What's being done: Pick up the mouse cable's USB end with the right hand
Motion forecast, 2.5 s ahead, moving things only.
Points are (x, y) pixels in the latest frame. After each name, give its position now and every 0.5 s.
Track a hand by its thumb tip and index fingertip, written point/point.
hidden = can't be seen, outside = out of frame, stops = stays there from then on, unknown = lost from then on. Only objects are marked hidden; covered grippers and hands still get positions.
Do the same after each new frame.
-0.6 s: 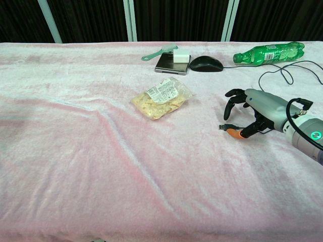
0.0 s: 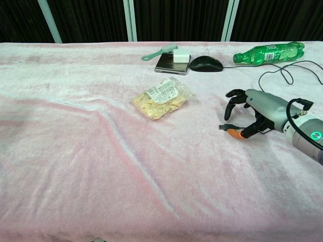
black USB plug of mouse cable: (229, 127) (229, 127) (229, 127) (229, 127) (229, 112) (232, 67)
robot hand: (228, 130)/(226, 119) (230, 130)/(228, 120) (230, 132)/(229, 123) (229, 131)/(230, 123) (229, 117)/(229, 109) (232, 72)/(230, 67)

